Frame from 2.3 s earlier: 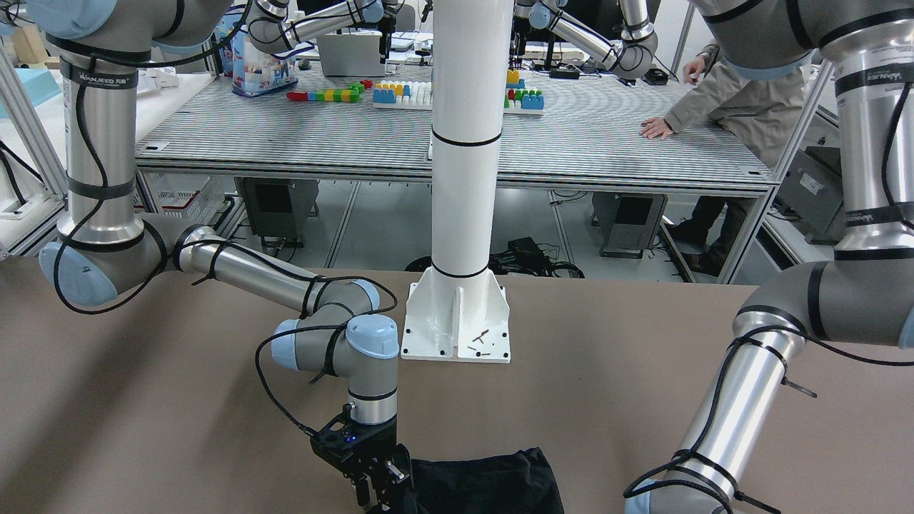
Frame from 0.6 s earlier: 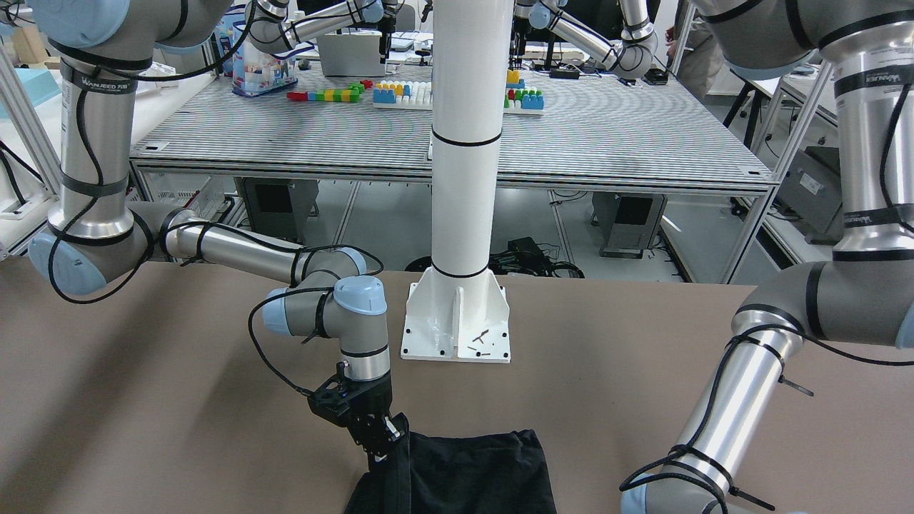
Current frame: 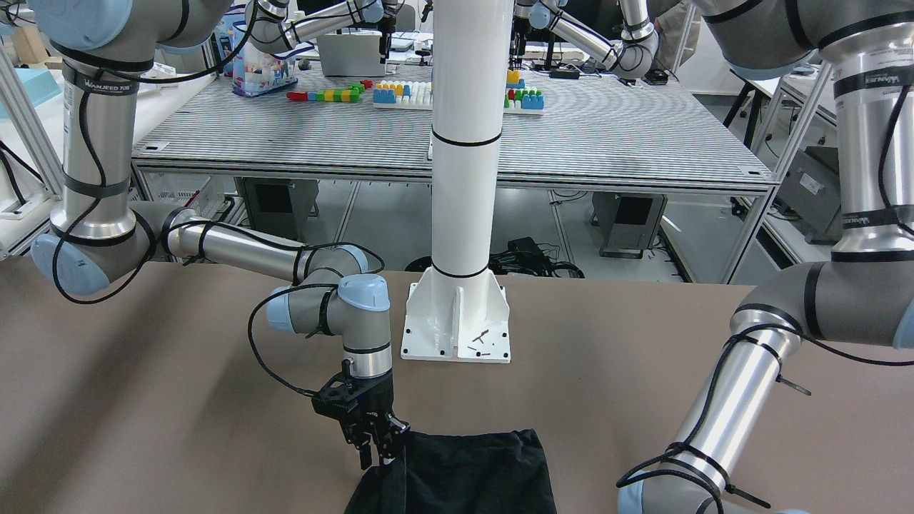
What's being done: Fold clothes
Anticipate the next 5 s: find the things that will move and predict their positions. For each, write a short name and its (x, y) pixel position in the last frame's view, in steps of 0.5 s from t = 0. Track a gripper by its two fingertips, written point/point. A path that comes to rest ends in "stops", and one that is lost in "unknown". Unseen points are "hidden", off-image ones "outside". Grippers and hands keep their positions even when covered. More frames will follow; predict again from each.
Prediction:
left gripper: (366, 467)/(387, 463) outside outside outside outside outside outside (384, 455)/(411, 457) (386, 452)/(406, 454) (388, 450)/(402, 451) (381, 449)/(393, 450)

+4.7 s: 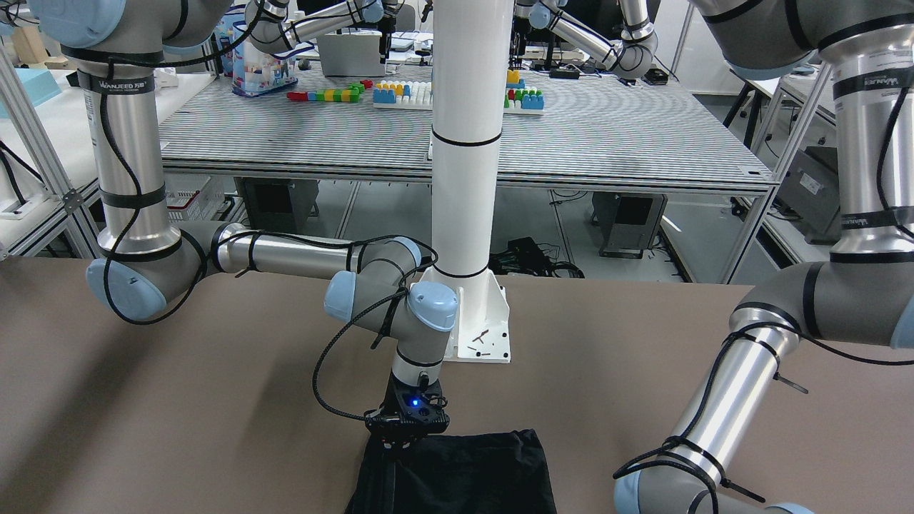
left gripper: (388, 448)/(400, 450) (374, 449)/(386, 449) (360, 450)/(373, 449) (345, 451)/(360, 448) (334, 498)/(362, 497) outside outside outside outside outside outside

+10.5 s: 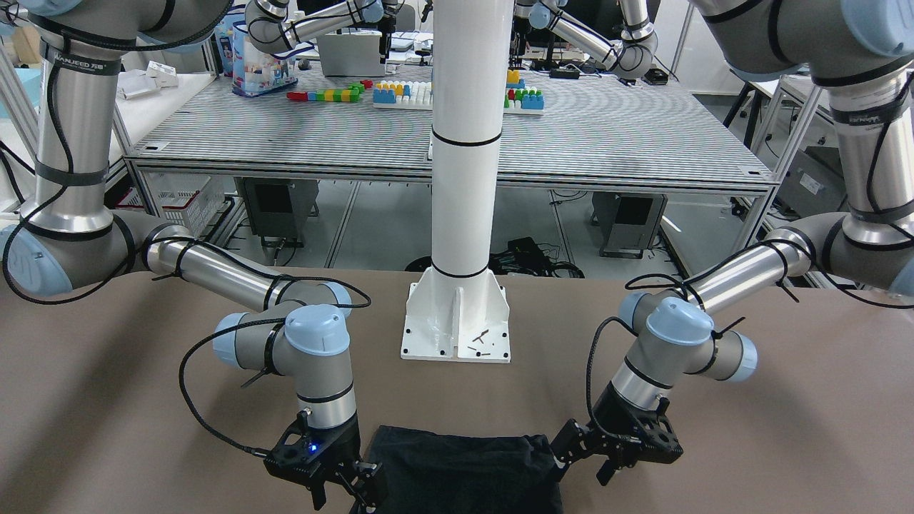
left gripper: (318, 508)/(368, 513) (327, 497)/(376, 502) (331, 494)/(381, 497) (331, 494)/(381, 497) (331, 494)/(381, 497) (331, 494)/(381, 497) (331, 493)/(381, 496) (333, 491)/(382, 494) (342, 476)/(385, 481) (351, 466)/(387, 472) (358, 470)/(386, 473)
right gripper: (554, 474)/(601, 483) (536, 443)/(574, 448) (538, 438)/(570, 440) (537, 439)/(563, 441) (536, 439)/(555, 442) (535, 440)/(547, 443) (534, 439)/(542, 441) stops

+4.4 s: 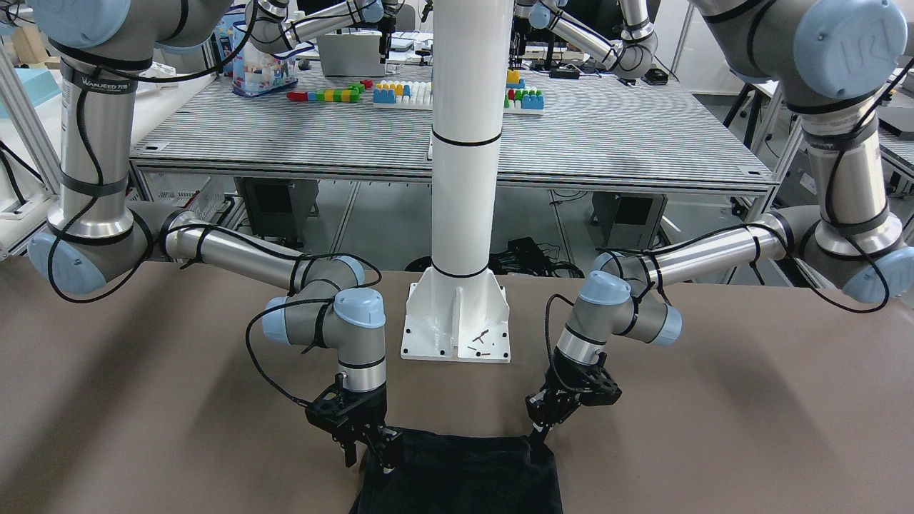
black garment: (457, 475) (457, 475) (457, 475) (458, 475) (459, 475) (460, 475) (444, 459) (428, 447) (404, 469) (380, 491) hidden
left gripper: (350, 465)/(387, 471) (357, 469)/(386, 473) (363, 472)/(386, 474) (368, 471)/(385, 472) (373, 470)/(385, 470) (378, 467)/(384, 467) (371, 421)/(376, 421) (362, 386)/(368, 386) (345, 432)/(351, 432) (327, 478)/(334, 478) outside
right gripper: (533, 438)/(538, 440) (533, 438)/(539, 440) (534, 438)/(540, 439) (533, 435)/(539, 436) (532, 431)/(538, 433) (531, 428)/(537, 429) (530, 404)/(535, 405) (528, 383)/(534, 384) outside outside outside

